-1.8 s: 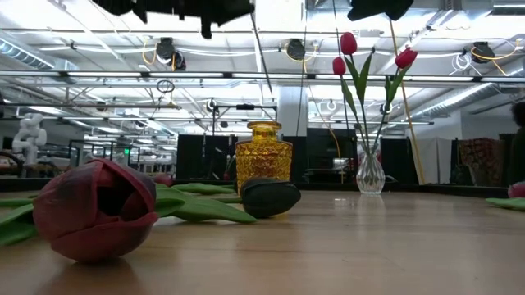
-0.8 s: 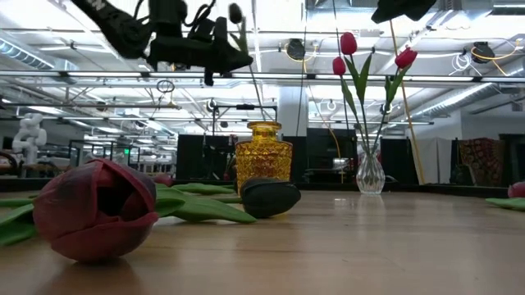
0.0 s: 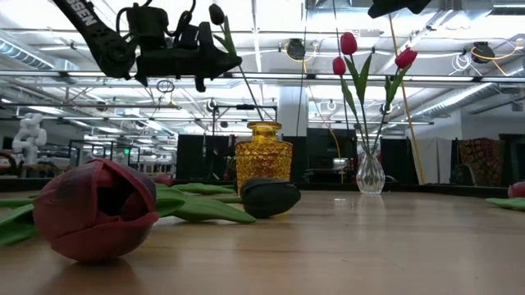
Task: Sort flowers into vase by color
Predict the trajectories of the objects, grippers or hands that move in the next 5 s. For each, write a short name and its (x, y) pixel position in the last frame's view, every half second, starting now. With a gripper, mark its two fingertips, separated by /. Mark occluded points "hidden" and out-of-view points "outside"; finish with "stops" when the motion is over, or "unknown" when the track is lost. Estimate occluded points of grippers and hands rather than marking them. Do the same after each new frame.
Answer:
black tulip: (232, 51) (232, 58) (232, 65) (233, 69) (234, 71) (237, 73) (245, 75) (253, 77) stops
robot's left gripper: (240, 60)/(240, 59) (241, 66)/(241, 65) (245, 70)/(246, 68) (241, 97)/(246, 90) (235, 120)/(239, 113) (244, 95)/(249, 88) (245, 93)/(247, 92) (223, 139)/(224, 139) (197, 167)/(197, 166) (180, 173)/(181, 173) (167, 176)/(169, 182)
robot's right gripper: (376, 5)/(371, 16) outside/(365, 7) outside/(365, 7) outside/(365, 7) outside/(366, 8) outside/(368, 11) outside/(367, 10) (373, 1)/(368, 12) (373, 1)/(368, 12) outside/(364, 8) (354, 8)/(352, 16)

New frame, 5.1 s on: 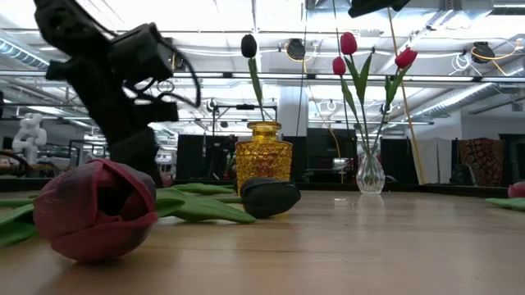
black tulip: (197, 189) (197, 189) (170, 143) (136, 85) (102, 26) (103, 15) (140, 12) (187, 8) (206, 9) (225, 10) (236, 12)
robot's left gripper: (161, 183)/(163, 190) (160, 194)/(160, 196) (159, 168)/(159, 168) (154, 90)/(154, 90) outside outside outside outside outside outside outside
robot's right gripper: (354, 7)/(351, 15) (352, 4)/(349, 12) (352, 4)/(349, 12) (353, 7)/(350, 15) (352, 6)/(350, 15) outside/(339, 0) outside outside outside outside outside

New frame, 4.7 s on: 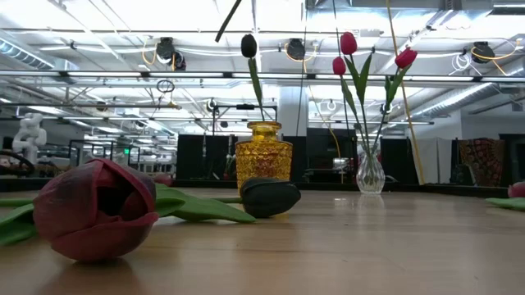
black tulip: (233, 11) (238, 12) (243, 14) (252, 13) (265, 10) (287, 17) (298, 22) (296, 25) (290, 24) (286, 25) (281, 34)
bright red tulip: (358, 84) (358, 84) (358, 84) (358, 84) (358, 84) (358, 84) (358, 87) (356, 92) (351, 93) stops
robot's left gripper: outside outside outside outside outside (238, 12)/outside (228, 37)/(231, 22) (226, 42)/(229, 29) stops
robot's right gripper: outside outside outside outside outside outside (302, 8)/(302, 9) (288, 39)/(289, 40) (289, 7)/(289, 8) (285, 19)/(285, 19) (278, 50)/(278, 50)

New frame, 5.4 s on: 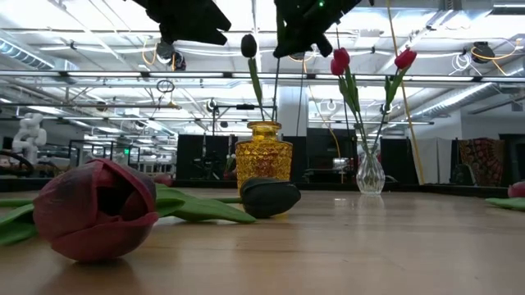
black tulip: (280, 39) (271, 59) (271, 74) (267, 89) stops
black tulip: (193, 203) (193, 203) (193, 203) (193, 203) (193, 203) (193, 203) (193, 203) (193, 203) (193, 203) (201, 202) (208, 206)
dark red tulip: (86, 212) (86, 212) (86, 212) (86, 212) (86, 212) (86, 212) (86, 212) (86, 212) (86, 212) (92, 212) (104, 209)
robot's left gripper: (226, 41)/(230, 27) (226, 41)/(230, 27) (226, 41)/(230, 27) (227, 41)/(229, 26) (222, 48)/(224, 34) (205, 29)/outside (171, 106)/(138, 81) (149, 121)/(118, 96) (112, 170)/(75, 158) (119, 217)/(82, 220) (122, 222)/(93, 225)
robot's right gripper: (276, 55)/(276, 55) (268, 79)/(268, 79) (268, 89)/(273, 91) (268, 85)/(281, 90) (297, 28)/(309, 38) outside outside/(356, 7) outside/(378, 8) outside outside outside

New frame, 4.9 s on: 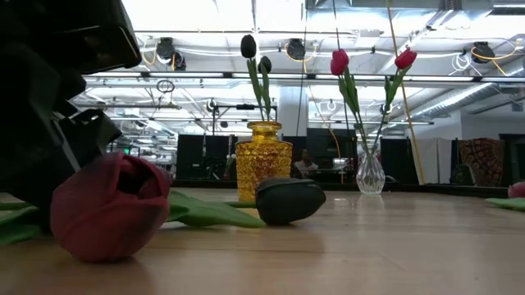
black tulip: (207, 206) (213, 205) (215, 125) (217, 45) (207, 70) (197, 96) (182, 120) (193, 195) (197, 196) (204, 197) (204, 197)
dark red tulip: (100, 210) (120, 208) (140, 129) (160, 51) (157, 88) (153, 125) (164, 167) (162, 203) stops
robot's left gripper: (121, 218)/(87, 221) (133, 227)/(127, 228) (157, 92)/(154, 88) (176, 63)/(174, 59) (190, 52)/(189, 48) (160, 109)/(158, 105) (153, 125)/(149, 119) (116, 138)/(109, 131) (59, 202)/(32, 205) (81, 193)/(61, 198) (68, 208)/(46, 218)

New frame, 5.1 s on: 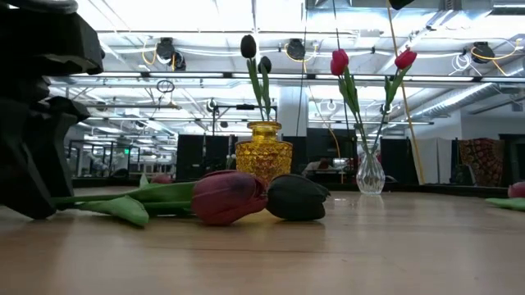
black tulip: (204, 197) (197, 193) (178, 121) (135, 12) hidden hidden hidden (250, 11) (282, 25) (291, 36) (285, 44)
robot's left gripper: (66, 210)/(42, 221) (68, 209)/(58, 214) (94, 118)/(92, 118) outside outside outside outside outside (187, 9)/(194, 4) (188, 20)/(194, 17) (188, 21)/(194, 17)
robot's right gripper: outside outside outside outside outside outside outside outside (282, 27)/(282, 27) (285, 53)/(285, 53) (275, 69)/(275, 69)

